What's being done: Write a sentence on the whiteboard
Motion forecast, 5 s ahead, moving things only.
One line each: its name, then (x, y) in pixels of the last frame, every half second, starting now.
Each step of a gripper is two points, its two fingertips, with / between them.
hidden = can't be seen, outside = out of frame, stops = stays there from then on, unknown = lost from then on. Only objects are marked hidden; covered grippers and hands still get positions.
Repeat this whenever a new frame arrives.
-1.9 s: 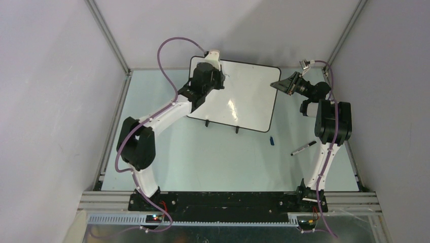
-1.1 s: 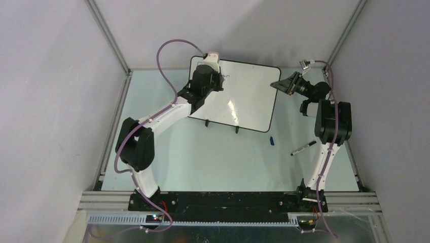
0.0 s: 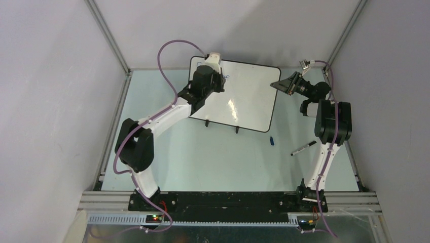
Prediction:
blue marker: (222, 78) (223, 76) (223, 76) (222, 78) (222, 79) (221, 82) (220, 83) (219, 83) (218, 83) (213, 85) (206, 86)
robot's left gripper: (224, 80)/(225, 80) (224, 79)/(225, 79) (225, 78)/(226, 79) (224, 82)/(224, 82) (223, 82)/(224, 82) (223, 85)/(223, 85) (223, 85)/(223, 85) (220, 86)/(221, 86) (219, 85)/(220, 85) (216, 84)/(217, 85) (207, 84)/(208, 84)

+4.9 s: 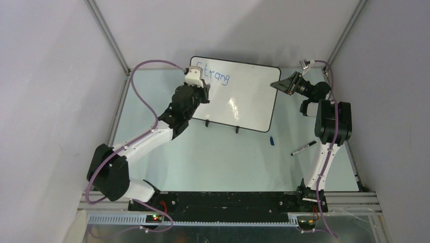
blue marker: (206, 87) (206, 85) (212, 86) (225, 82) (227, 83) (226, 82) (226, 81) (227, 79) (228, 78) stops
robot's left gripper: (208, 85)/(209, 85) (207, 82)/(209, 82) (215, 83)/(216, 83) (228, 80)/(229, 80) (229, 83)/(230, 84) (227, 82)/(228, 83) (227, 81)/(228, 82) (228, 79)/(229, 79) (229, 79)/(230, 79) (230, 80)/(231, 80) (232, 77)/(233, 78)

